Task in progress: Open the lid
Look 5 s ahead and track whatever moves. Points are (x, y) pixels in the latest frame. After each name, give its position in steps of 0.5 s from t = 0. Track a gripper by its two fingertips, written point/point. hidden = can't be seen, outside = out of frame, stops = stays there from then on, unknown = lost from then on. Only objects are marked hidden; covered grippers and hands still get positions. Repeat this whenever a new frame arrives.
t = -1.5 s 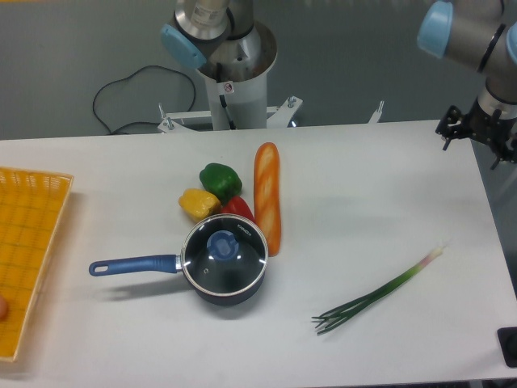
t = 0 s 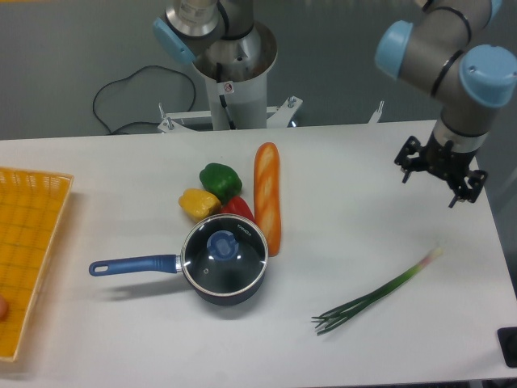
gripper: (450, 204)/(407, 182) (421, 216)/(380, 190) (400, 216)/(360, 190) (347, 221)/(309, 195) (300, 219)/(264, 193) (263, 233)/(234, 202) (251, 245)/(228, 209) (247, 260)/(223, 225) (244, 262)/(220, 227) (239, 264)/(215, 229) (238, 265)/(214, 230)

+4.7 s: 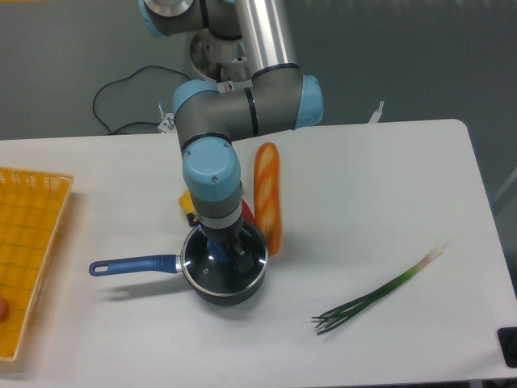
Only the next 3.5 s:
glass pot lid with blue knob: (225, 255) (225, 255) (225, 255) (226, 255) (227, 256) (232, 256) (252, 247) (265, 241)
gripper: (239, 264)/(215, 229) (238, 265)/(214, 230) (234, 262)/(215, 235) (230, 258)/(219, 241) (230, 256)/(221, 243) (236, 256)/(227, 244) (256, 246)/(246, 234) (287, 235)/(276, 223)

